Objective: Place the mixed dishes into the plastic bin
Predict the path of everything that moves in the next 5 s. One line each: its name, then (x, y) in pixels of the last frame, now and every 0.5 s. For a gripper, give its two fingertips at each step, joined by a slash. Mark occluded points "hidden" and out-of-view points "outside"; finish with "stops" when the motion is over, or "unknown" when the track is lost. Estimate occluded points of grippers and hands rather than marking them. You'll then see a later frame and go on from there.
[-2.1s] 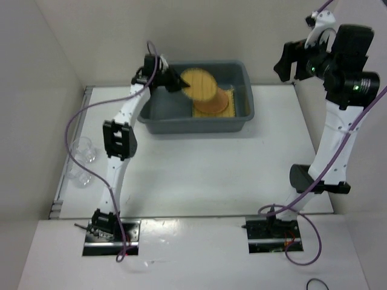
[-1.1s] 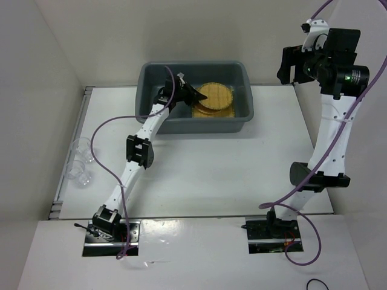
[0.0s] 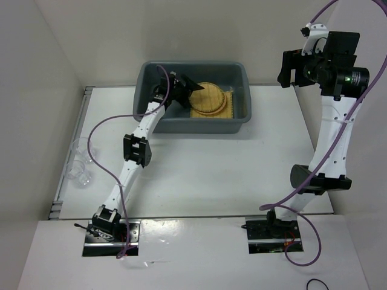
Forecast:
round woven bamboo plate: (206, 97) (201, 97) (200, 102) (200, 102) (200, 102) (202, 101) (211, 99) (216, 97) stops
robot's left gripper: (195, 101)/(202, 88) (191, 81)/(201, 68) (190, 95)/(205, 85) (159, 89)/(160, 89) (172, 112)/(173, 112) (182, 112)/(186, 111) (192, 109)/(200, 106) (191, 109)/(202, 105) (148, 79)/(167, 72) (88, 136)/(104, 125) (87, 144)/(101, 131)
robot's right gripper: (279, 78)/(301, 74) (278, 78)/(299, 74) (274, 91)/(295, 86) (275, 94)/(296, 89) (276, 98)/(298, 93) (277, 95)/(298, 90) (279, 95)/(300, 90) (278, 95)/(299, 90) (275, 86)/(295, 81) (268, 84)/(287, 78) (264, 84)/(282, 78)

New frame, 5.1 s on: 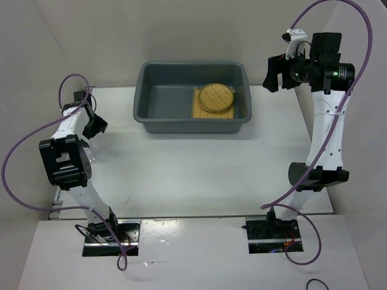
clear plastic cup: (84, 150) (88, 132) (110, 84) (153, 70) (167, 92) (166, 96) stops
clear plastic cup: hidden hidden (79, 173) (79, 173) (79, 173) (79, 173) (79, 173) hidden hidden hidden (97, 132)
robot's left gripper: (87, 147)/(101, 133) (94, 147)/(94, 147) (99, 64)/(100, 63) (175, 80)/(176, 80) (171, 94)/(172, 94) (167, 93)/(175, 93) (147, 79)/(163, 77) (80, 120)/(94, 107) (75, 169)/(83, 154) (79, 176)/(85, 164) (89, 129)/(89, 127)
robot's right gripper: (264, 84)/(282, 78) (264, 85)/(283, 79) (264, 86)/(283, 80) (265, 90)/(284, 85) (268, 95)/(287, 89) (269, 95)/(288, 90) (267, 95)/(287, 90) (261, 96)/(279, 89) (247, 96)/(263, 89) (248, 97)/(264, 90) (249, 99)/(266, 91)

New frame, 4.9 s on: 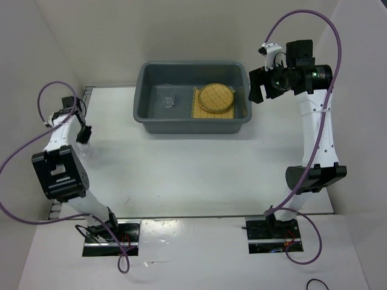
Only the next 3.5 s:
clear plastic cup: (81, 148) (156, 74) (165, 107) (162, 110) stops
robot's left gripper: (86, 142)/(86, 141) (165, 71)/(166, 71) (172, 110)/(174, 110) (169, 116)/(171, 116) (158, 97)/(175, 98) (128, 89)/(150, 85) (117, 126)/(139, 121) (100, 145)/(121, 137)
robot's right gripper: (249, 98)/(266, 91) (251, 102)/(269, 95) (255, 110)/(273, 102) (256, 114)/(274, 106) (257, 114)/(277, 106) (265, 101)/(289, 92) (266, 150)/(289, 138) (264, 157)/(287, 147)

